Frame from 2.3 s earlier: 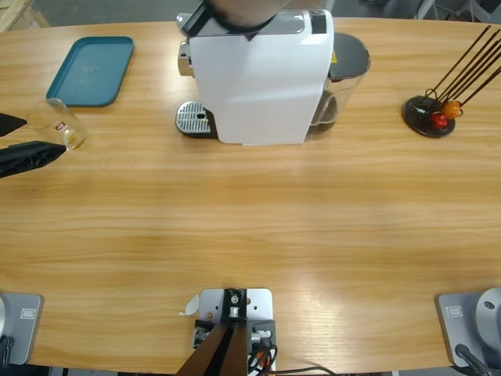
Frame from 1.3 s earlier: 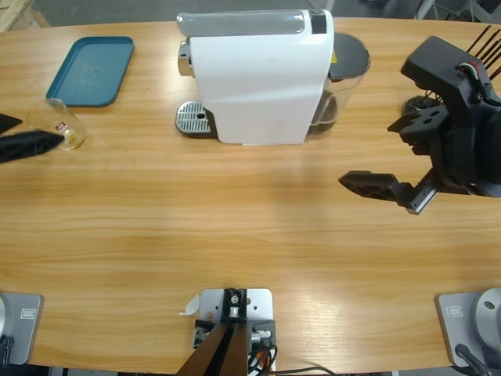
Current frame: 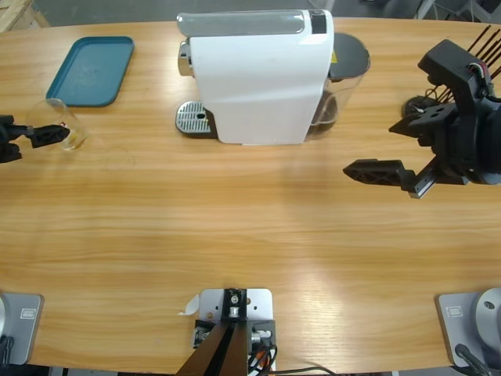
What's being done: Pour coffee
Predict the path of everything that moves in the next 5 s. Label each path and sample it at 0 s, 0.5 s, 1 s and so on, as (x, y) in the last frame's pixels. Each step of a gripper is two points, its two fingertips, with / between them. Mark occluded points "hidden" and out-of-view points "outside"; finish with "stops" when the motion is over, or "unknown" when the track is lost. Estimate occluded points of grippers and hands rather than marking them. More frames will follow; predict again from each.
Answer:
clear drinking glass: (57, 124) (54, 121) (56, 122) (107, 105) (143, 100) (156, 100) (169, 70) (175, 81) (181, 91) (186, 100) (185, 101)
robot's left gripper: (14, 132)/(57, 135) (18, 122)/(63, 123) (40, 124)/(53, 125) (89, 102)/(97, 107) (130, 89)/(138, 97) (143, 90)/(150, 99) (156, 59)/(163, 69) (168, 90)/(174, 99) (172, 74)/(192, 106) (173, 97)/(191, 130) (144, 80)/(168, 113)
robot's right gripper: (362, 174)/(407, 131) (355, 174)/(398, 133) (356, 171)/(399, 131) (357, 168)/(400, 129) (357, 165)/(399, 128) (356, 165)/(397, 128) (355, 165)/(396, 129) (354, 166)/(394, 130) stops

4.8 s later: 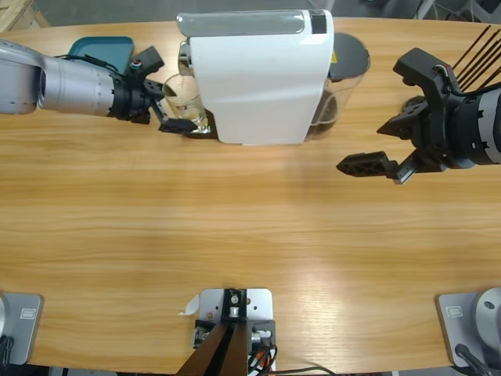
robot's left gripper: (165, 92)/(185, 125) (83, 53)/(117, 92) outside/(8, 139) outside/(21, 147) (14, 129)/(49, 156) stops
robot's right gripper: (353, 169)/(393, 132) (350, 167)/(391, 130) (351, 166)/(391, 129) (434, 15)/(439, 13) outside outside outside outside outside (322, 0)/(322, 0) (329, 1)/(329, 1)

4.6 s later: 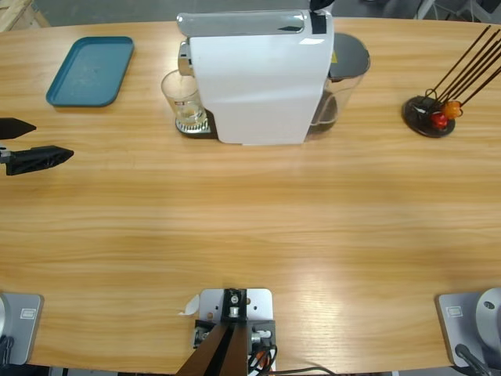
robot's right gripper: (322, 0)/(322, 0) (329, 1)/(329, 1) (329, 2)/(329, 2) outside (363, 95)/(404, 48) (355, 160)/(387, 111) outside (334, 1)/(334, 1) outside outside (326, 4)/(326, 4)

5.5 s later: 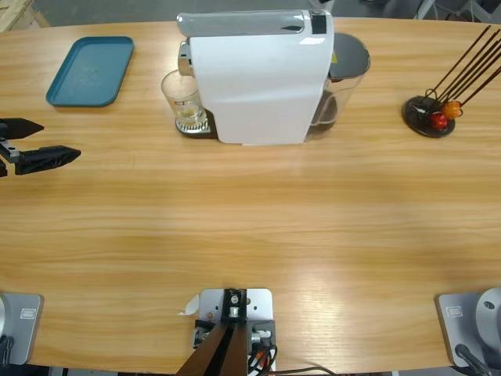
robot's left gripper: (24, 130)/(58, 156) (24, 130)/(58, 156) (26, 130)/(60, 157) (29, 132)/(63, 159) (42, 138)/(75, 164) (48, 140)/(80, 168) (51, 142)/(83, 172) (51, 141)/(83, 171) (51, 140)/(83, 171) (48, 136)/(81, 168) (24, 127)/(57, 161)
robot's right gripper: outside outside (351, 141)/(379, 92) (345, 185)/(369, 135) (336, 172)/(366, 126) (335, 176)/(365, 131) (335, 176)/(365, 132) (338, 179)/(368, 135) stops

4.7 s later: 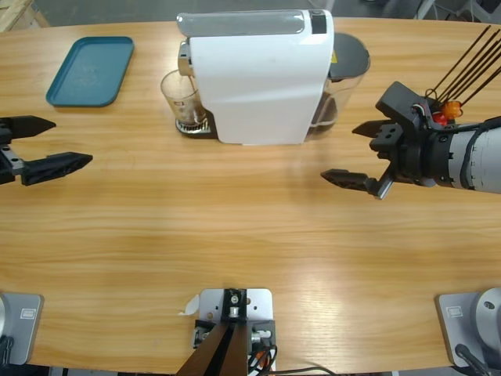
robot's left gripper: (34, 127)/(68, 161) (24, 127)/(57, 161) (24, 127)/(57, 161) (25, 127)/(57, 161) (27, 128)/(59, 162) (27, 128)/(59, 162) (28, 128)/(60, 162) (23, 126)/(56, 160) (16, 124)/(48, 159) (15, 121)/(48, 156) (56, 106)/(90, 139)

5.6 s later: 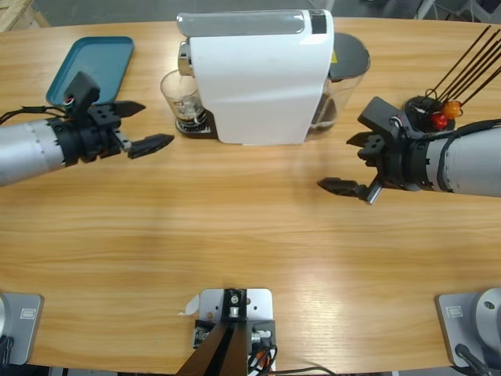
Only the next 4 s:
clear drinking glass: (185, 99) (185, 99) (185, 99) (185, 99) (158, 93) (93, 70) (57, 54) (64, 58) (71, 63)
robot's left gripper: (131, 110)/(158, 141) (149, 92)/(177, 118) (162, 88)/(190, 113) (179, 92)/(184, 97) (170, 94)/(174, 97) (73, 62)/(79, 64) (40, 46)/(46, 47) (61, 62)/(70, 63) (51, 61)/(85, 65)
robot's right gripper: (333, 188)/(361, 146) (332, 189)/(360, 148) (332, 189)/(360, 148) (330, 192)/(358, 150) (330, 192)/(357, 151) (330, 193)/(357, 152) (329, 193)/(357, 152) (328, 196)/(354, 156) (327, 198)/(353, 158)

